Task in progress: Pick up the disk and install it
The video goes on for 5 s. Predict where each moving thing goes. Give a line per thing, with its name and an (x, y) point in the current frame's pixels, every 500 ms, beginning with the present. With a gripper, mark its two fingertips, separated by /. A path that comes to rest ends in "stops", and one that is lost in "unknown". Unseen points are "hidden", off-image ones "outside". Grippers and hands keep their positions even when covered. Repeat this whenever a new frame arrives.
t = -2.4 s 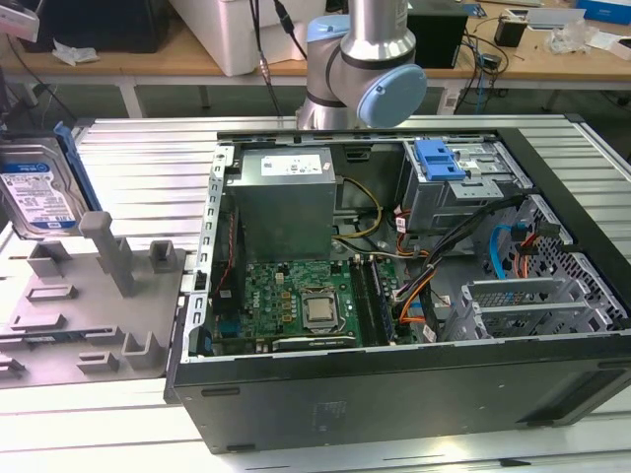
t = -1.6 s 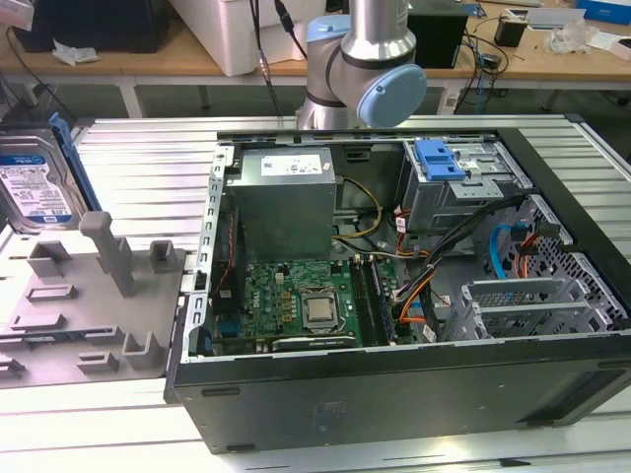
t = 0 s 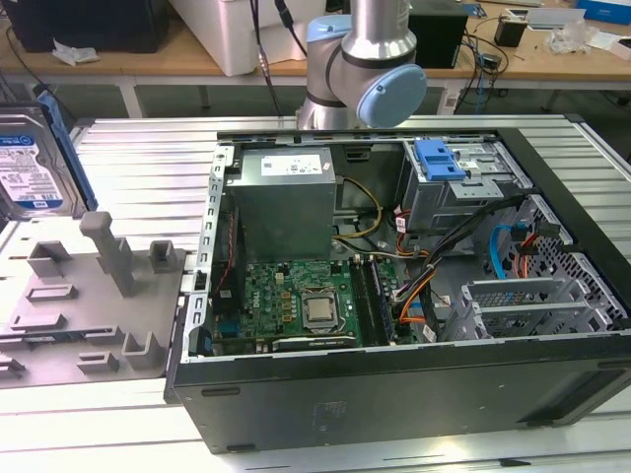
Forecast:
hard disk in blue caddy: (26, 162) (21, 154) (17, 148) (17, 146) (17, 145) (15, 142) (13, 134) (13, 128) (14, 122) (21, 118) (28, 113)

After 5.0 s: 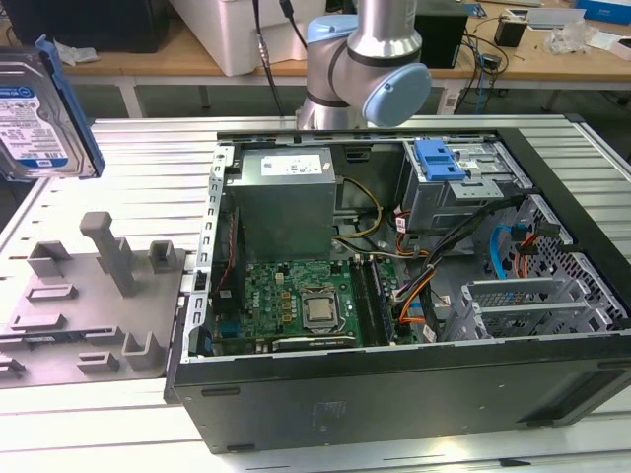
hard disk in blue caddy: (28, 113) (34, 110) (39, 108) (46, 107) (55, 105) (62, 105) (72, 106) (82, 107) (89, 109) (93, 110) (100, 112)
gripper: outside outside outside outside (4, 80)/outside (14, 80)/(1, 95) (26, 80)/(14, 95) (33, 80)/(21, 96) (38, 82)/(26, 97) (39, 84)/(27, 100) (44, 86)/(32, 102)

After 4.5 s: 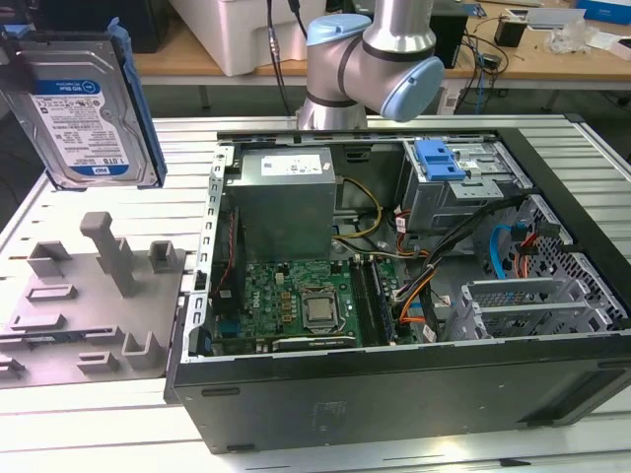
hard disk in blue caddy: (93, 110) (100, 112) (113, 115) (133, 118) (148, 121) (160, 123) (173, 126) (185, 129) (194, 133) (203, 136) (213, 139)
gripper: (39, 84)/(27, 100) (44, 86)/(32, 102) (62, 88)/(51, 105) (81, 91)/(70, 107) (101, 93)/(92, 110) (114, 95)/(106, 113) (127, 98)/(119, 115) (138, 101)/(131, 119) (150, 105)/(143, 123) (157, 108)/(150, 127) (170, 110)/(164, 129)

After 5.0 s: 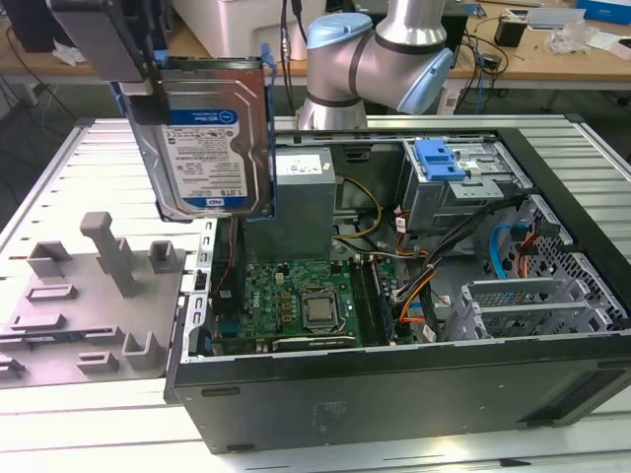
hard disk in blue caddy: (213, 139) (235, 140) (263, 142) (301, 143) (332, 145) (355, 147) (378, 149) (399, 151) (418, 153) stops
gripper: (170, 110)/(164, 129) (198, 111)/(194, 130) (231, 112)/(229, 130) (265, 113)/(265, 132) (297, 114)/(299, 133) (320, 115)/(323, 134) (346, 116)/(351, 135) (373, 118)/(380, 137) (382, 119)/(389, 139) stops

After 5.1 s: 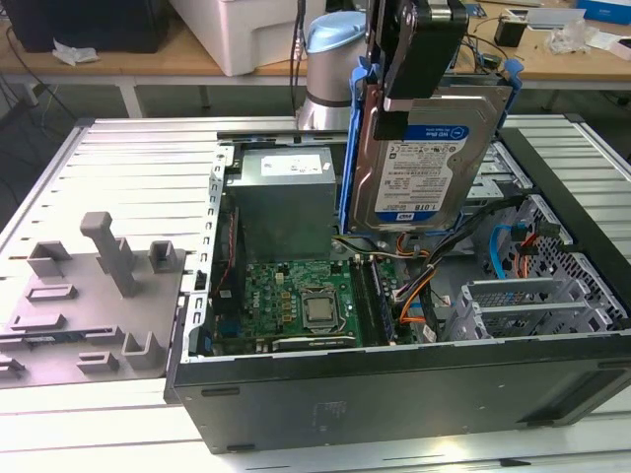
hard disk in blue caddy: (420, 153) (421, 153) (423, 154) (424, 155) (424, 155) (424, 155) (434, 155) (450, 157) (475, 163) (500, 168) (525, 173)
gripper: (384, 120)/(391, 140) (385, 120)/(392, 140) (386, 121)/(393, 141) (386, 121)/(394, 141) (386, 121)/(394, 141) (387, 121)/(394, 141) (396, 121)/(403, 141) (413, 122)/(422, 142) (433, 126)/(444, 146) (460, 132)/(473, 154) (488, 136)/(502, 158)

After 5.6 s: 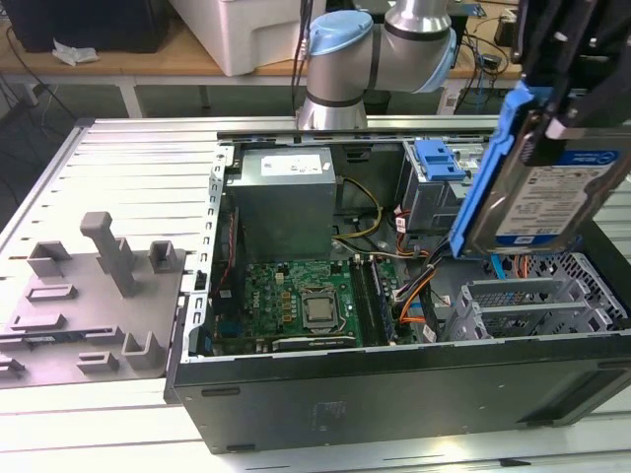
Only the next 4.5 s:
hard disk in blue caddy: (555, 178) (579, 180) (590, 181) (593, 181) (592, 183) (592, 185) (596, 191) (596, 195) (593, 199) (593, 202)
gripper: (521, 139)/(538, 161) (549, 140)/(567, 162) (556, 140)/(574, 162) (556, 140)/(574, 162) (555, 143)/(573, 165) (555, 145)/(574, 167) (556, 150)/(575, 173) (556, 155)/(574, 178) (553, 159)/(571, 182) (552, 163)/(570, 186)

